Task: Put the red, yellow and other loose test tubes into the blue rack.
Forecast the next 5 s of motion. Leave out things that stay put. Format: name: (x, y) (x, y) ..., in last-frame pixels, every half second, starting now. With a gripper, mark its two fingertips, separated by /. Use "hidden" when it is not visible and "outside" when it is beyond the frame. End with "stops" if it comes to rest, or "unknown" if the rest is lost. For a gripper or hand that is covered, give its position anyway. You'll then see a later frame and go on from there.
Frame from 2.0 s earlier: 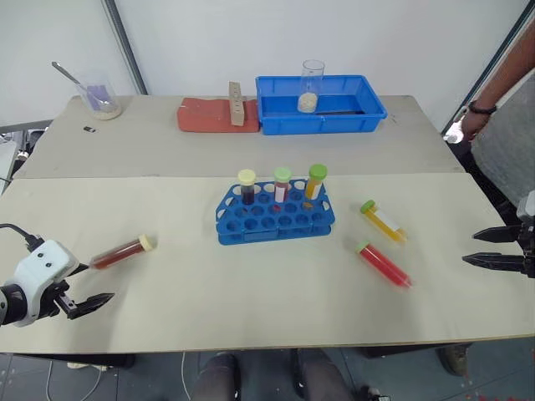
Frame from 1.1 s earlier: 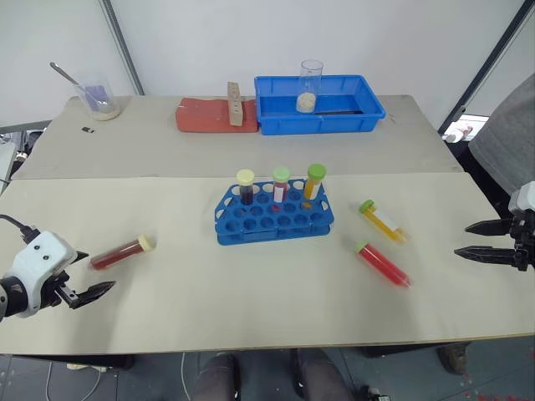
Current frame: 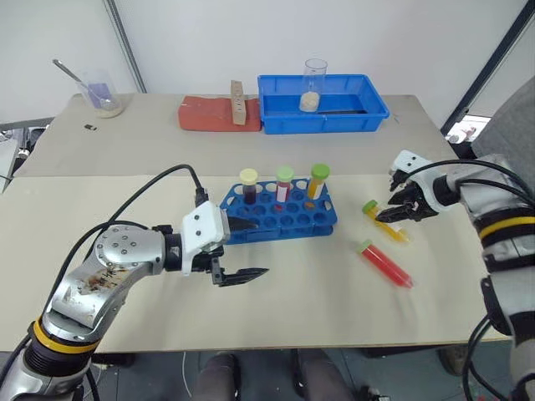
yellow test tube with green cap: (385, 222) (385, 222) (381, 199) (333, 183) (320, 192) (319, 197) (323, 200) (326, 207) stops
red test tube with light green cap: (385, 264) (385, 264) (385, 264) (385, 264) (385, 264) hidden hidden (385, 264) (385, 265) (357, 258) (310, 245)
left gripper: (258, 226)/(270, 269) (280, 224)/(293, 272) (272, 218)/(283, 265) (257, 211)/(270, 255) (264, 213)/(278, 255) (265, 209)/(280, 250) (264, 204)/(284, 243) (261, 224)/(275, 268) (269, 244)/(279, 292) (262, 239)/(272, 286) (245, 223)/(257, 265)
right gripper: (387, 203)/(374, 219) (382, 210)/(373, 221) (380, 189)/(368, 200) (339, 172)/(323, 180) (327, 180)/(311, 186) (325, 185)/(309, 190) (331, 189)/(313, 193) (367, 220)/(347, 235) (374, 245)/(357, 263) (349, 243)/(334, 257) (307, 230)/(293, 242)

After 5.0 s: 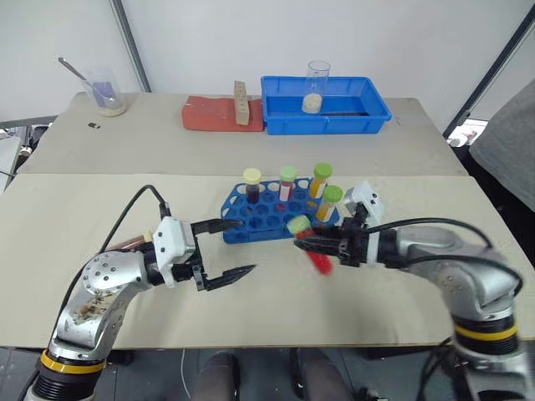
red test tube with light green cap: (310, 245) (286, 211) (285, 203) (287, 203) (288, 202) (293, 210) stops
left gripper: (245, 223)/(257, 265) (232, 213)/(248, 253) (232, 212)/(249, 251) (234, 213)/(251, 253) (236, 213)/(253, 253) (220, 207)/(238, 244) (145, 219)/(156, 255) (110, 226)/(120, 260) (127, 229)/(135, 261) (139, 235)/(145, 255) (136, 236)/(143, 250)
right gripper: (307, 230)/(293, 242) (292, 191)/(272, 199) (293, 185)/(272, 189) (296, 185)/(275, 187) (298, 185)/(277, 186) (305, 206)/(281, 223) (288, 236)/(281, 271) (269, 244)/(261, 281) (252, 243)/(247, 286) (256, 244)/(252, 287) (267, 242)/(262, 283)

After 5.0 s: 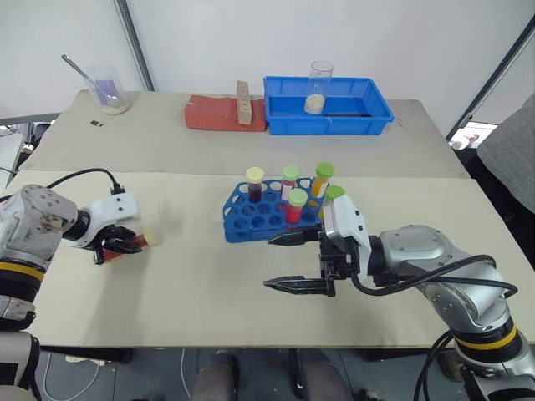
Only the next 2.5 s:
brown test tube with cream cap: (127, 247) (202, 194) (254, 188) (264, 197) (268, 199) (260, 212)
left gripper: (136, 236)/(143, 250) (212, 183)/(217, 195) (263, 174)/(269, 184) (273, 184)/(279, 191) (275, 186)/(283, 194) (258, 195)/(279, 211)
right gripper: (267, 242)/(262, 283) (301, 237)/(295, 276) (318, 239)/(308, 276) (324, 241)/(311, 277) (327, 236)/(313, 270) (330, 227)/(314, 261)

